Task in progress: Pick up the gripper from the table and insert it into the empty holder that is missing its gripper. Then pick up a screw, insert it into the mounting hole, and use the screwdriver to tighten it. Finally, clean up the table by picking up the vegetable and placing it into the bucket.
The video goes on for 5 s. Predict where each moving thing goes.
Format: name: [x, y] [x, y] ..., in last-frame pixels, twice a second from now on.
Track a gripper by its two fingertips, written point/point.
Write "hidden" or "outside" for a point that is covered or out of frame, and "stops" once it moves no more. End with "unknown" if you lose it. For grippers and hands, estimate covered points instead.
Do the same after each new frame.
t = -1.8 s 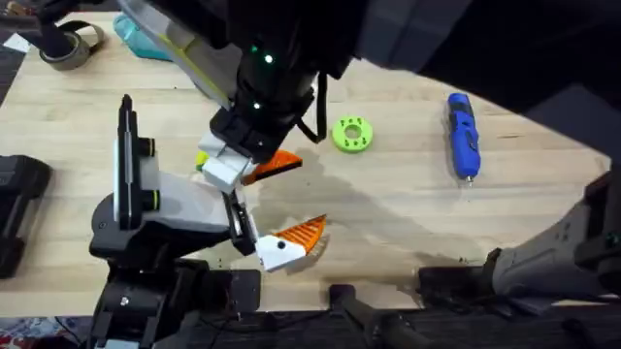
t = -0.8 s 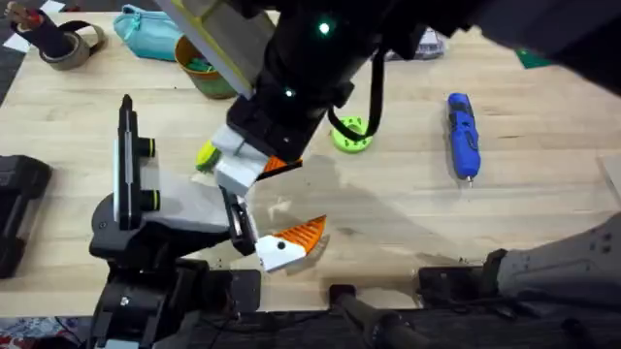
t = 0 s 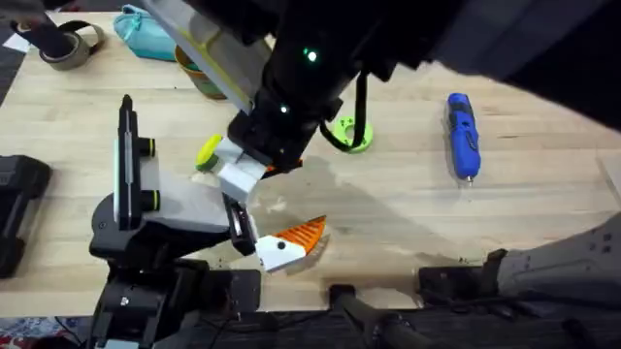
right gripper: [233, 164]/[265, 115] [237, 157]/[260, 125] [236, 154]/[255, 128] [236, 152]/[252, 129] [236, 151]/[251, 130] [239, 144]/[246, 135] [239, 139]/[242, 134] stops

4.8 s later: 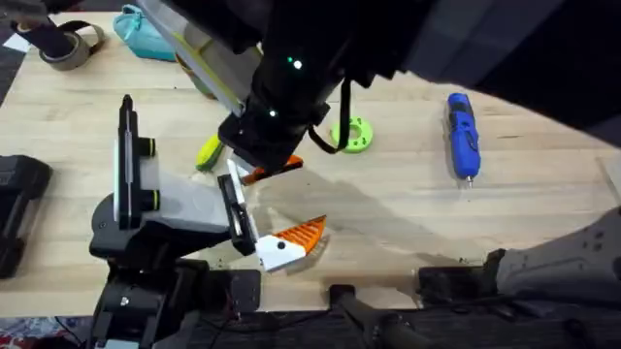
right gripper: [238, 135]/[241, 131] [239, 136]/[242, 132] [239, 135]/[242, 131] [239, 135]/[242, 131] [239, 137]/[242, 133] [239, 138]/[242, 134] [238, 140]/[241, 136] [238, 141]/[241, 137] [238, 142]/[241, 138] [232, 159]/[258, 121] [226, 159]/[260, 110]

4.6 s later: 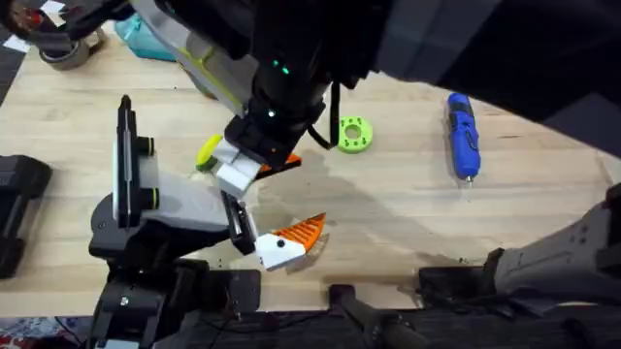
right gripper: [231, 163]/[262, 116] [224, 158]/[259, 109] [217, 152]/[256, 101] [225, 147]/[250, 112] [227, 144]/[246, 118] [227, 143]/[243, 121] [227, 143]/[241, 124] [227, 143]/[239, 127] stops

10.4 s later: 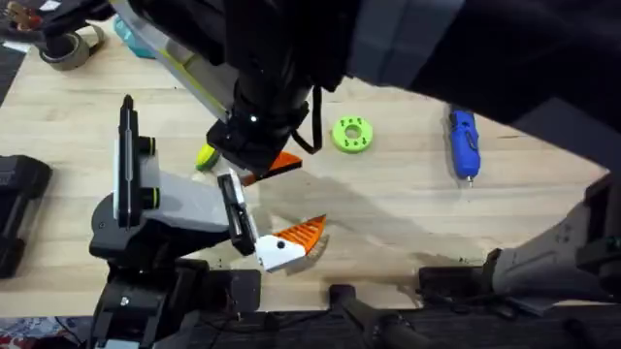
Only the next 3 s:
right gripper: [230, 137]/[233, 133] [230, 137]/[233, 133] [253, 141]/[265, 122] [282, 145]/[306, 109] [328, 180]/[364, 120] [324, 187]/[356, 128] [323, 188]/[354, 130]

